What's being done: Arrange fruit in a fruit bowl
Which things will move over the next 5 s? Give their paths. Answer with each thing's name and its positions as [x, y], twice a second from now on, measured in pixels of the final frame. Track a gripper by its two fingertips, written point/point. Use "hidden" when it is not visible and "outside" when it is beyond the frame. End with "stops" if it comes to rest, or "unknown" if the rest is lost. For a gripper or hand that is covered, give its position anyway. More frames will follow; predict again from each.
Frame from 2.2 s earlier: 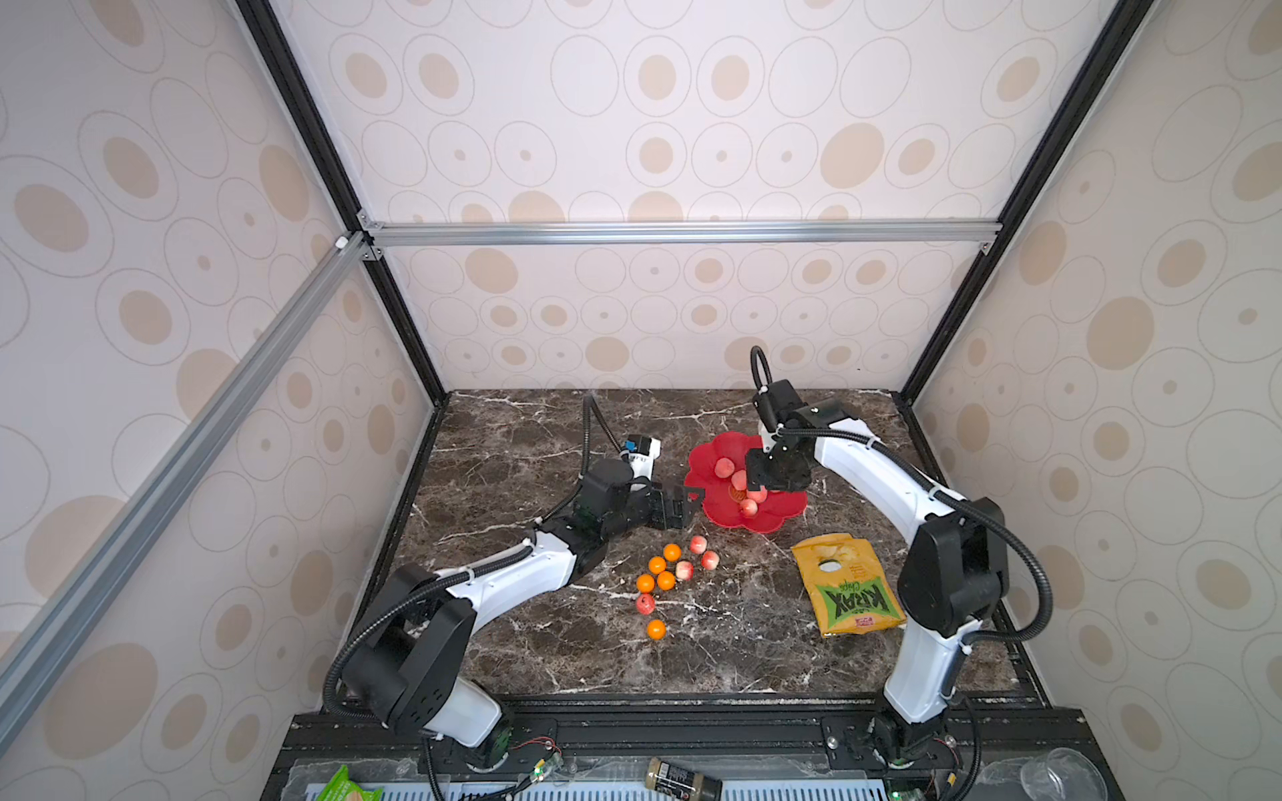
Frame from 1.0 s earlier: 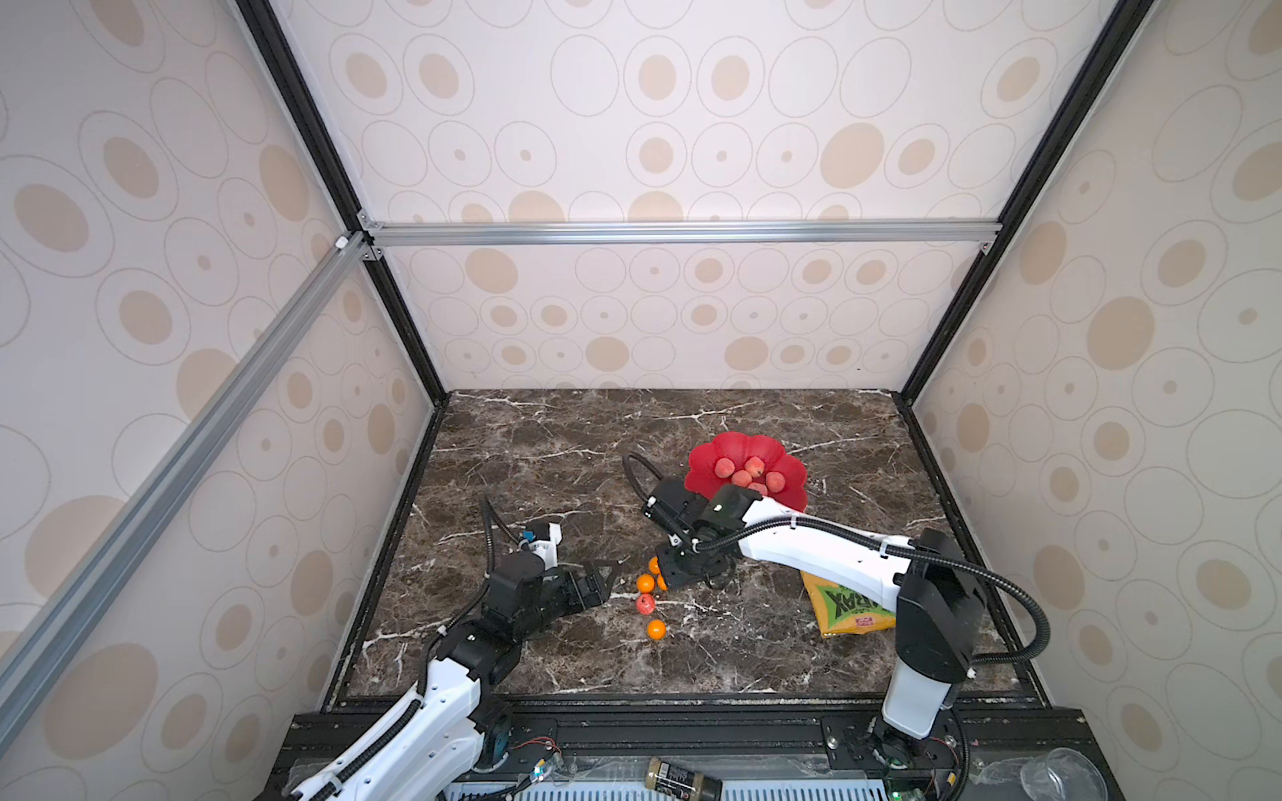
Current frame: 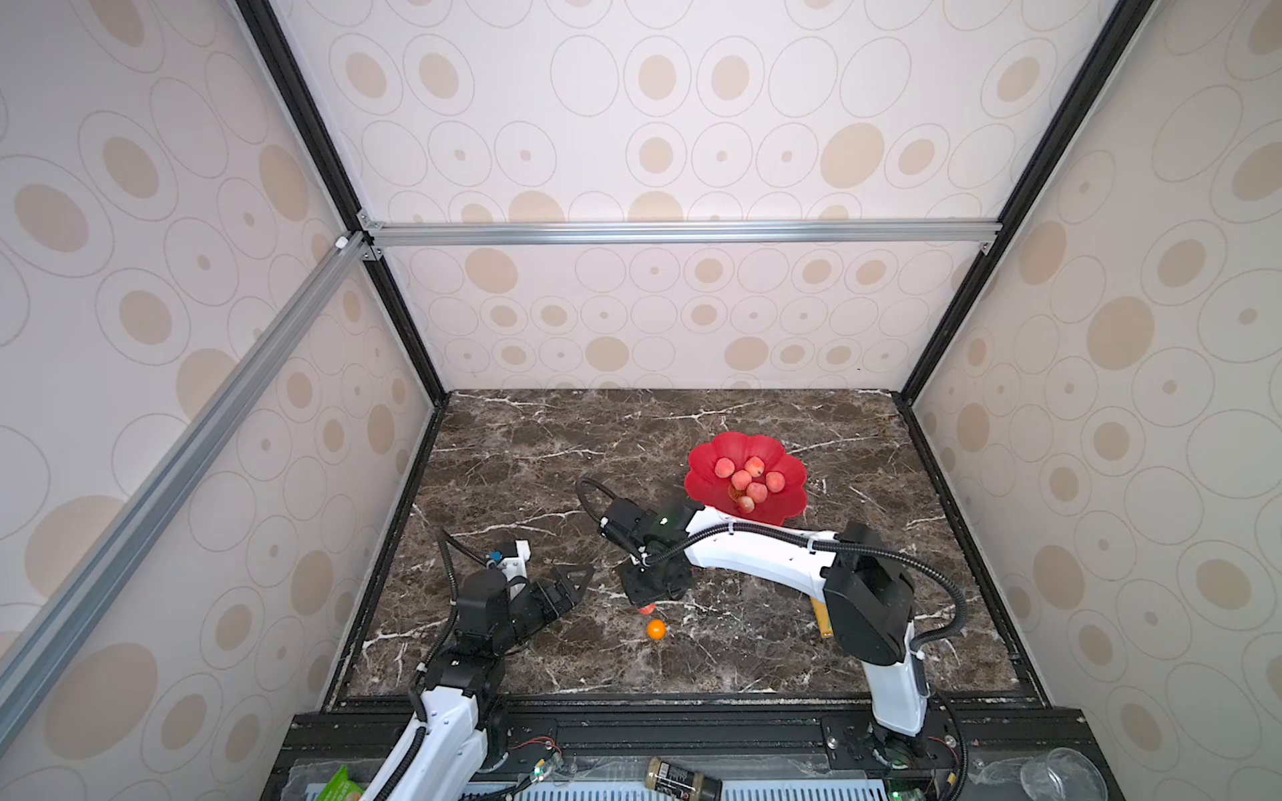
left gripper: [587, 595]/[589, 569] [587, 595]/[589, 569] [587, 595]/[589, 569] [588, 595]/[590, 569] [589, 595]/[591, 569] [590, 594]/[592, 568] [597, 590]/[600, 564] [629, 579]/[633, 552] [671, 556]/[675, 528] [709, 528]/[715, 500] [732, 513]/[738, 487]
right gripper: [637, 605]/[659, 597] [635, 607]/[659, 599] [635, 607]/[659, 599] [636, 607]/[657, 599] [637, 607]/[655, 599] [638, 606]/[656, 598] [645, 603]/[663, 595] [675, 593]/[693, 586] [717, 564]/[735, 559] [755, 528]/[773, 525] [760, 505]/[778, 503]

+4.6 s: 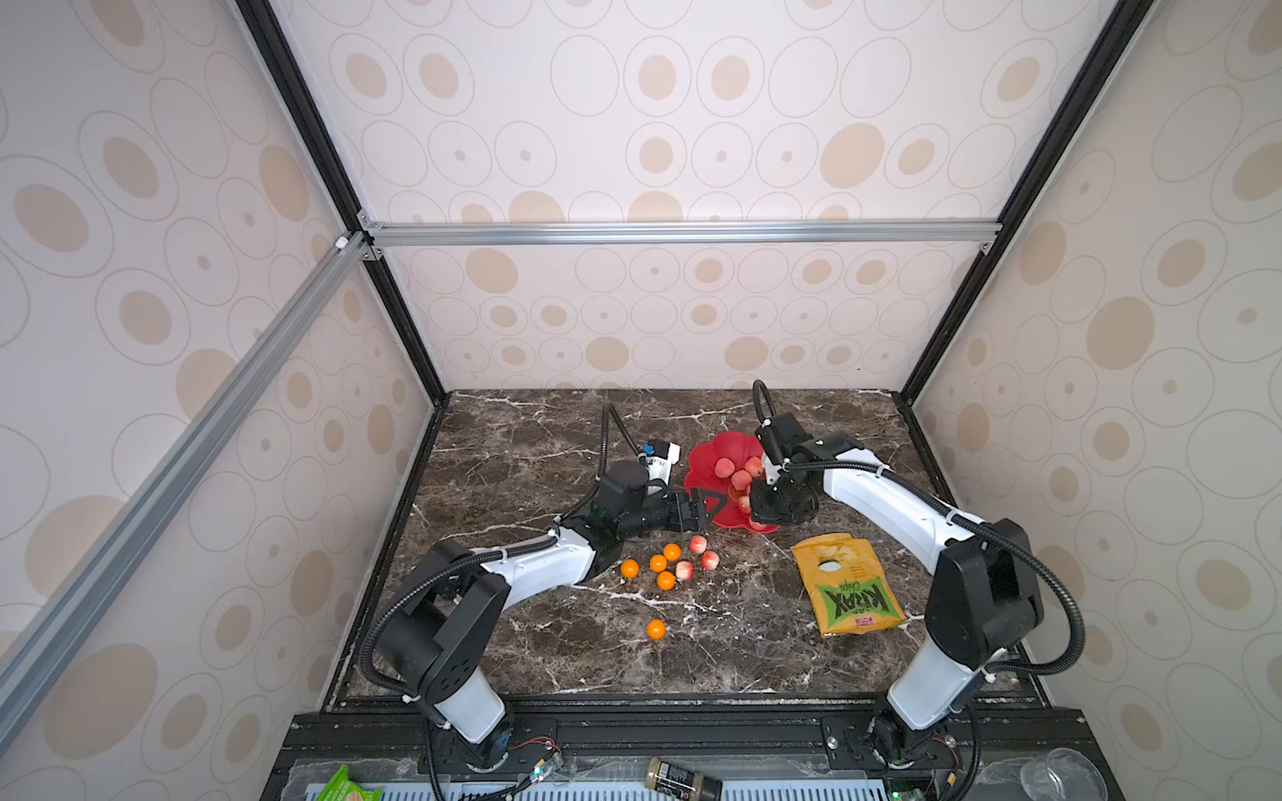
left gripper: [717, 523]/[723, 495] [735, 511]/[741, 485] [734, 514]/[740, 488] [732, 516]/[738, 490] [731, 517]/[737, 491] [730, 517]/[736, 491] [716, 526]/[722, 498] [675, 559]/[680, 531] [643, 579]/[647, 551] stops
right gripper: [763, 521]/[781, 519] [759, 501]/[777, 499] [758, 500]/[776, 498] [756, 501]/[774, 499] [753, 502]/[774, 500] [754, 502]/[778, 501] [761, 507]/[785, 507] [735, 540]/[759, 538] [683, 569]/[707, 565] [675, 573]/[699, 569] [672, 573]/[696, 569]

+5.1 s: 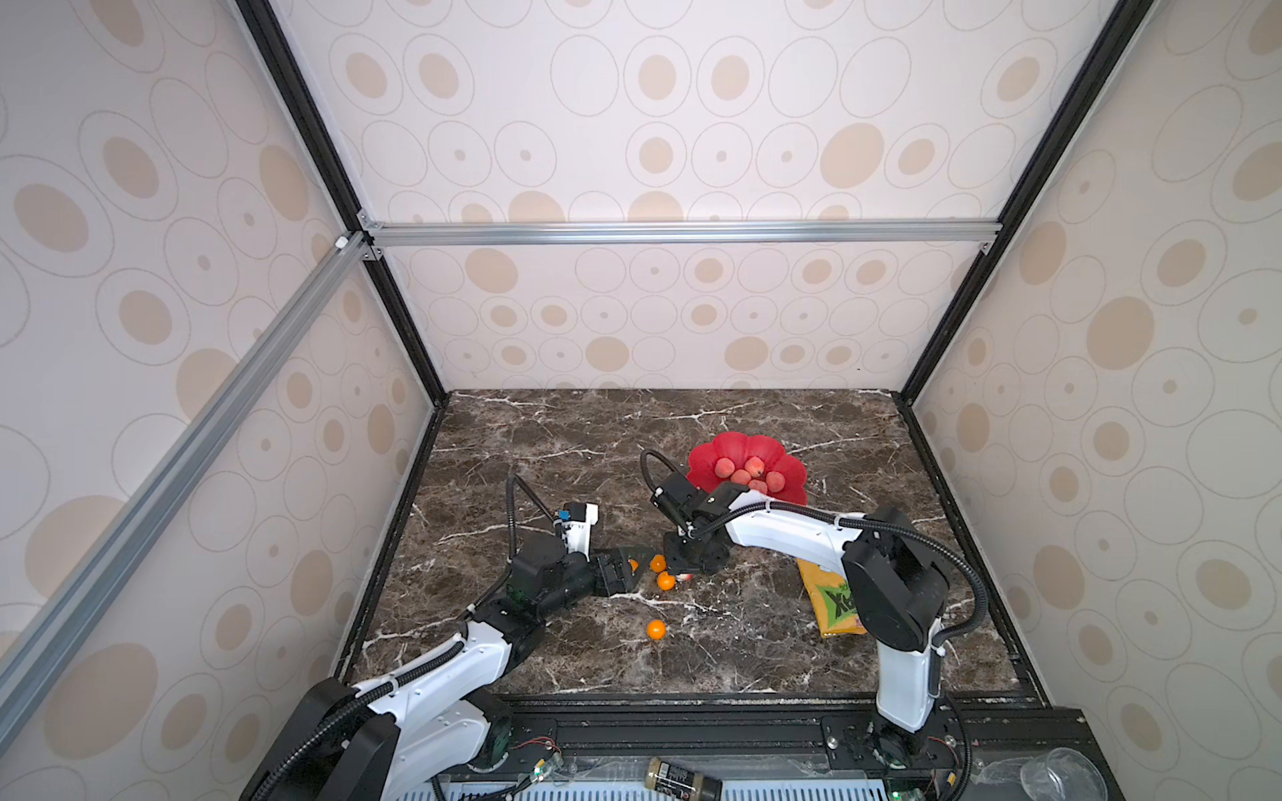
small red-pink peach: [683, 571] [683, 571] hidden hidden hidden hidden hidden [773, 497] stops
left gripper: [647, 579]/[651, 551] [647, 579]/[651, 551] [647, 579]/[651, 551] [648, 577]/[652, 548] [661, 563]/[665, 533] [682, 546]/[687, 516] [712, 524]/[717, 495] [735, 513]/[741, 487] stops
right gripper: [671, 573]/[695, 569] [671, 573]/[695, 569] [672, 573]/[693, 569] [674, 572]/[692, 568] [684, 566]/[702, 562] [716, 542]/[734, 539] [751, 520]/[769, 518] [764, 504]/[782, 502] stops

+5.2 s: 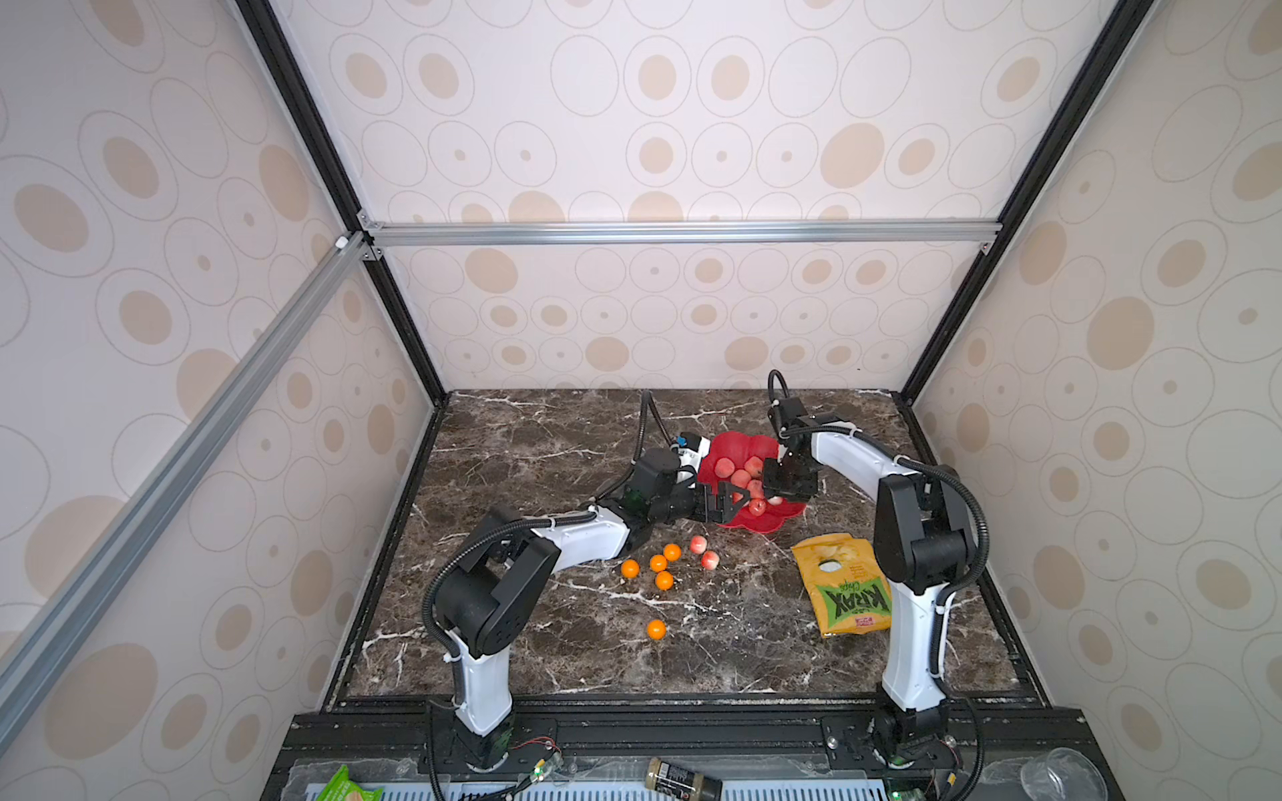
left gripper: [743, 515]/[749, 489] [741, 509]/[747, 483] [720, 529]/[726, 502] [699, 549]/[705, 521] [672, 562]/[677, 533] [646, 575]/[648, 546] [634, 579]/[636, 550] stops
right gripper: [765, 497]/[789, 495] [773, 485]/[797, 487] [765, 506]/[789, 507] [757, 527]/[781, 527] [731, 542]/[755, 537] [705, 557]/[728, 547] [696, 563]/[717, 550] stops

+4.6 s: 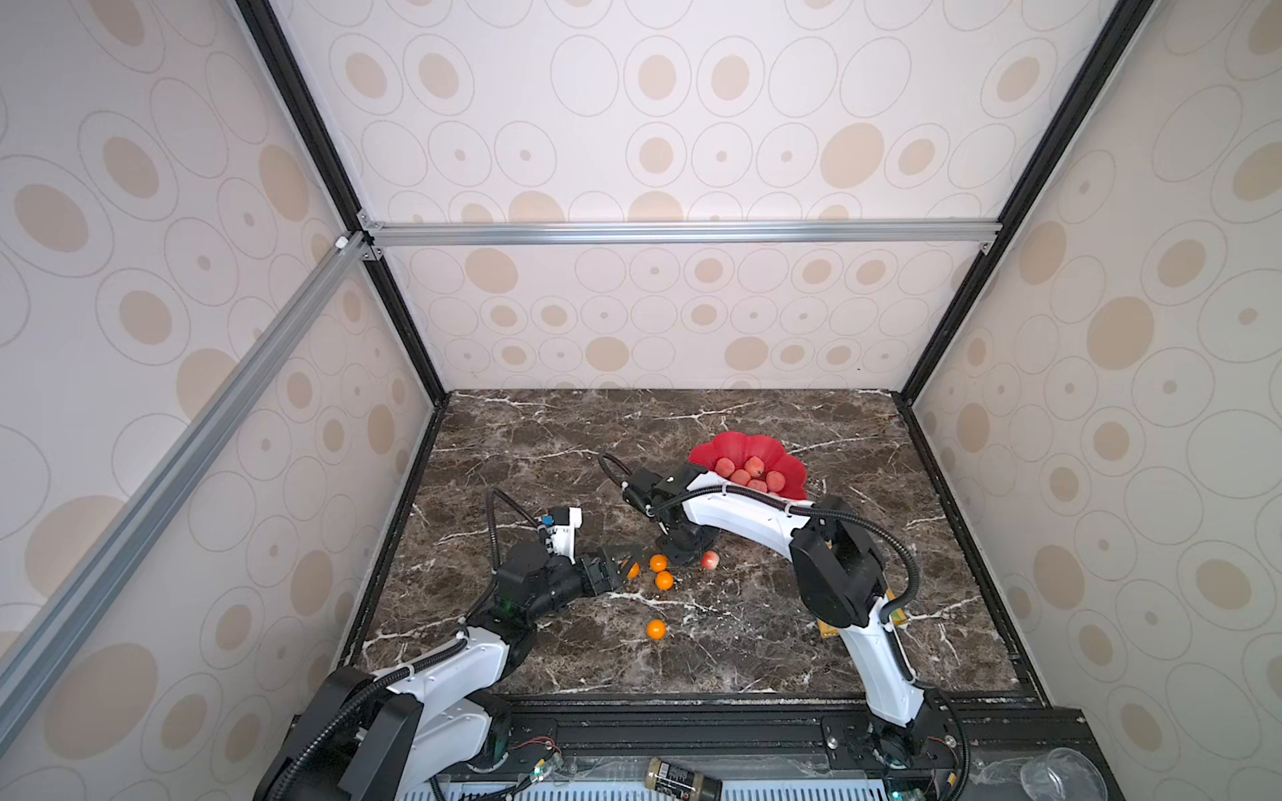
small red-pink peach: [709, 561] [710, 562] [711, 562] [710, 563] [708, 564] [717, 557] [741, 530] [747, 503] [727, 491] stops
left gripper: [633, 577]/[635, 549] [633, 578]/[635, 550] [633, 578]/[635, 550] [635, 574]/[637, 546] [637, 566]/[641, 538] [651, 553]/[656, 525] [683, 531]/[689, 503] [704, 512]/[710, 485] stops
right gripper: [697, 563]/[717, 549] [699, 564]/[716, 550] [700, 564]/[715, 552] [700, 565]/[715, 553] [698, 566]/[714, 554] [707, 559]/[724, 547] [731, 531]/[750, 523] [737, 503]/[757, 497] [717, 489]/[735, 483] stops

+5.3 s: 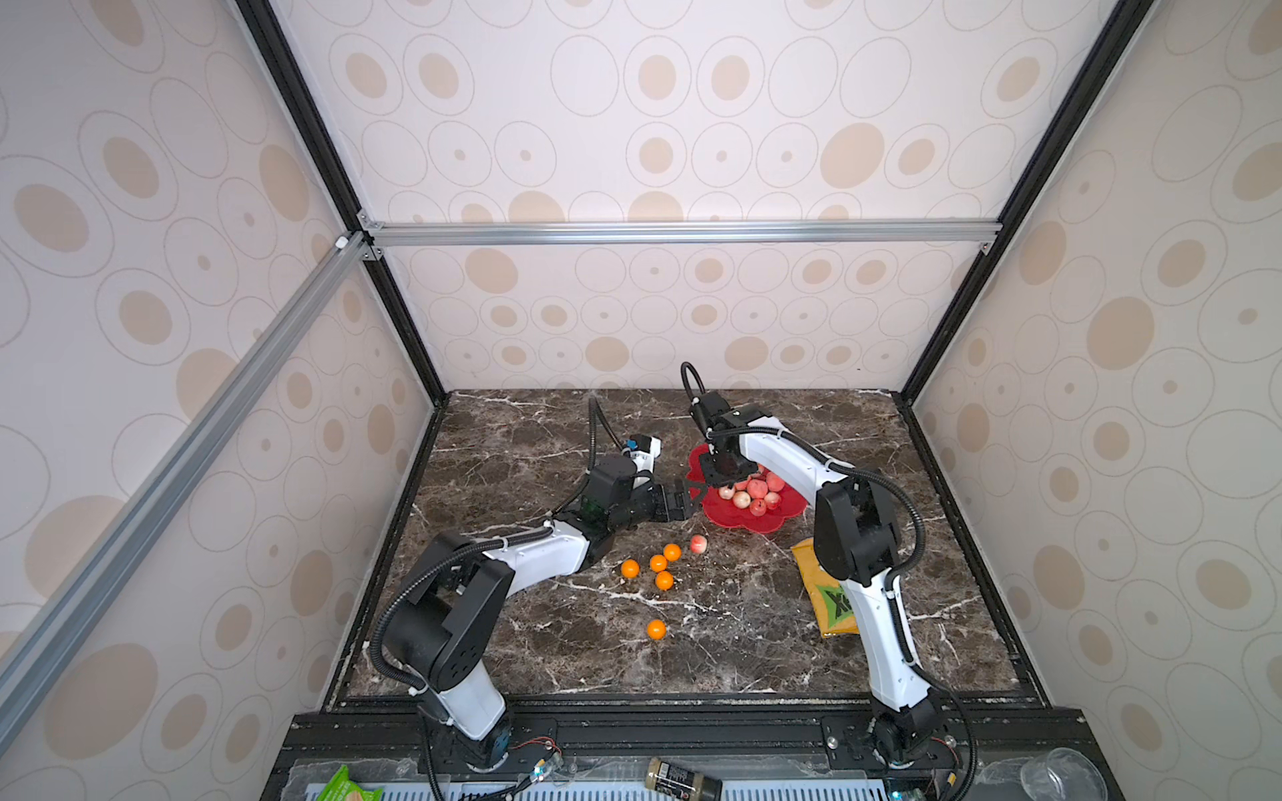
left gripper: [699, 515]/[705, 487] [677, 541]/[683, 513] [647, 557]/[651, 529] [639, 560]/[643, 532] stops
right gripper: [713, 489]/[735, 481] [723, 497]/[745, 487] [699, 525]/[717, 513] [689, 541]/[709, 531] [687, 547]/[707, 536] stops

